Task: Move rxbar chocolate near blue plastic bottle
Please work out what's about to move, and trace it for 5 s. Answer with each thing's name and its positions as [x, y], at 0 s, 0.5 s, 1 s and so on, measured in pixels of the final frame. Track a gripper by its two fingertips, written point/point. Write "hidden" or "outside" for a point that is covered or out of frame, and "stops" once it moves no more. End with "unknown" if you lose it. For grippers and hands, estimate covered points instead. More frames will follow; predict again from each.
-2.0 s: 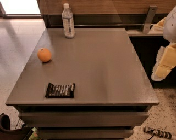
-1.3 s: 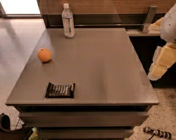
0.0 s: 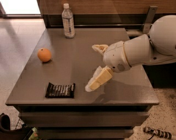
black chocolate rxbar: [60, 91] [60, 91] [60, 91] [60, 91] [60, 91] [60, 91] [59, 92] [58, 94] [56, 96] stops
robot gripper: [87, 89]/[93, 47] [84, 92]/[90, 49] [76, 100]/[82, 58] [70, 106]/[77, 64] [65, 110]/[72, 69] [61, 107]/[68, 74] [58, 103]/[63, 79] [57, 102]/[60, 84] [57, 102]/[58, 89] stops

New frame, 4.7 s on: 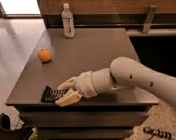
black chocolate rxbar: [56, 96] [56, 96] [56, 94] [57, 85] [61, 66] [67, 47] [74, 35] [80, 27] [83, 24] [87, 21] [88, 24]
robot gripper: [57, 102]/[58, 89] [57, 102]/[58, 89] [56, 100]/[58, 86] [57, 91]/[59, 77] [61, 72]/[64, 57] [67, 52]/[70, 40] [75, 39]/[78, 30] [80, 31]/[84, 23] [83, 27]/[87, 20] [86, 23]/[90, 18] [87, 27]/[91, 22]

